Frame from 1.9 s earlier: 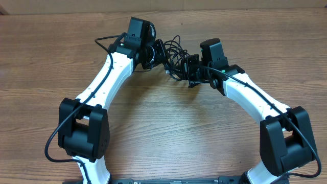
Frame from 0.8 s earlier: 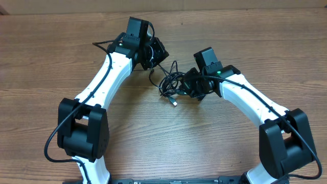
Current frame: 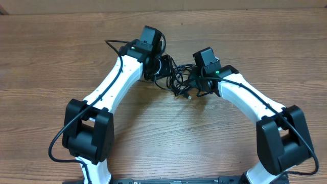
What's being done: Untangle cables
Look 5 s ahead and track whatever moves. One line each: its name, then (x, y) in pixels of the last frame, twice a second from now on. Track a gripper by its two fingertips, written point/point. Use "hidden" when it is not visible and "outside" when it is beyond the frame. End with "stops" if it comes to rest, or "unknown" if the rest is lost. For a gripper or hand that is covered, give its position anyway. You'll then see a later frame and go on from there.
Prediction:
tangled black cables: (179, 80) (179, 81) (179, 82) (180, 83) (180, 83) (180, 83) (174, 76) (171, 72) (176, 75) (178, 77) (175, 76)
robot's left gripper: (165, 75)/(174, 72) (160, 82)/(172, 79) (160, 93)/(173, 85) (167, 96)/(177, 88) (168, 91)/(173, 88) (171, 92)/(172, 91) (160, 78)/(160, 78) (158, 74)/(158, 74) (167, 79)/(167, 79) stops
robot's right gripper: (195, 82)/(195, 82) (195, 87)/(195, 87) (192, 90)/(192, 90) (192, 92)/(192, 92) (191, 96)/(191, 96) (192, 98)/(192, 98) (194, 103)/(194, 103) (183, 96)/(192, 98) (170, 85)/(178, 92) (177, 85)/(184, 94) (178, 98)/(186, 106)

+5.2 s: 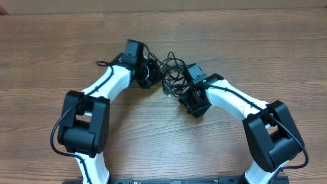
tangled black cables: (173, 75) (172, 75) (173, 78) (173, 79) (171, 78) (170, 77) (167, 77) (162, 78) (157, 80) stops
robot's left gripper: (163, 77)/(163, 77) (162, 79)/(162, 79) (161, 79)/(162, 79) (167, 79)/(167, 79) (156, 66)/(156, 66) (149, 63)/(149, 63) (146, 60)/(148, 59) (146, 64)/(151, 61) (133, 73)/(145, 67) (123, 80)/(140, 70) (136, 91)/(152, 78)
robot's right gripper: (183, 105)/(191, 113) (188, 104)/(196, 110) (181, 81)/(195, 89) (180, 78)/(195, 84) (187, 89)/(202, 93) (187, 88)/(202, 92) (181, 74)/(197, 79) (178, 74)/(195, 80) stops

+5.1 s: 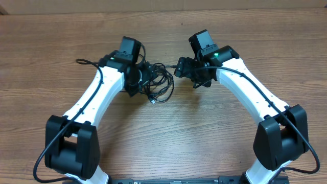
robot's left gripper: (140, 89)/(154, 77) (147, 89)/(158, 80) (147, 72)/(157, 64) (138, 84)/(151, 75) (141, 92)/(154, 79) (142, 97)/(153, 85) (143, 96)/(151, 86) (144, 87)/(148, 82) (146, 83)/(146, 83) (151, 64)/(151, 64) (152, 61)/(152, 61)
robot's right gripper: (176, 73)/(196, 80) (177, 75)/(197, 82) (178, 75)/(199, 82) (188, 76)/(209, 85) (192, 74)/(214, 84) (194, 74)/(216, 84) (194, 74)/(216, 84) (194, 74)/(216, 83) (194, 73)/(216, 83) (182, 72)/(203, 82) (162, 76)/(182, 84)

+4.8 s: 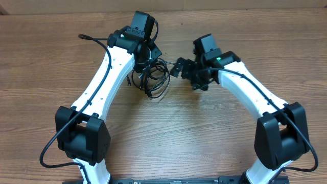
tangled black cables: (153, 77) (153, 77) (150, 72) (153, 68) (157, 74) (161, 77) (171, 74) (180, 75) (178, 88) stops
robot's left gripper: (151, 61)/(151, 61) (152, 61)/(152, 61) (145, 54)/(145, 53) (143, 55)/(143, 55) (142, 57)/(142, 57) (151, 64)/(151, 64) (144, 77)/(144, 77) (121, 75)/(121, 75) (126, 68)/(126, 68) (121, 78)/(139, 64) (112, 76)/(131, 62)
robot's right gripper: (170, 74)/(190, 83) (162, 77)/(180, 84) (158, 76)/(170, 80) (159, 81)/(159, 81) (163, 74)/(163, 74) (165, 74)/(165, 74) (229, 45)/(229, 45) (266, 55)/(266, 55) (248, 58)/(257, 67) (188, 77)/(205, 74) (169, 100)/(178, 93)

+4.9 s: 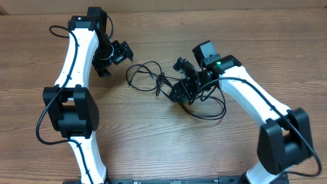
tangled black cables: (177, 90) (175, 90) (174, 91) (171, 92) (165, 100) (168, 94) (179, 87) (196, 81) (206, 78) (201, 81) (198, 89)
robot's left gripper: (112, 75)/(132, 61) (111, 76)/(131, 62) (111, 76)/(131, 62) (111, 75)/(131, 61) (116, 72)/(137, 61) (142, 68)/(161, 62) (149, 72)/(173, 68) (143, 80)/(166, 77) (143, 81)/(164, 77) (147, 82)/(169, 77) (122, 78)/(139, 64)
robot's right gripper: (171, 97)/(181, 91) (166, 104)/(171, 98) (161, 105)/(165, 100) (153, 115)/(154, 112) (153, 98)/(153, 98) (167, 47)/(167, 47) (172, 46)/(172, 46) (243, 17)/(243, 17) (247, 23)/(247, 23) (217, 47)/(217, 47) (184, 88)/(186, 88)

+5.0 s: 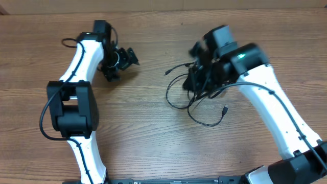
robot's left gripper: (122, 78)/(139, 64) (128, 79)/(146, 66) stops
robot's right gripper: (184, 88)/(186, 88) (199, 72)/(221, 75) (222, 79)/(230, 92) (221, 79)/(223, 84) (222, 81)/(224, 87) (222, 81)/(224, 87) (220, 78)/(221, 82) (222, 80)/(222, 80) (219, 82)/(220, 83) (223, 76)/(224, 77) (223, 79)/(226, 83)

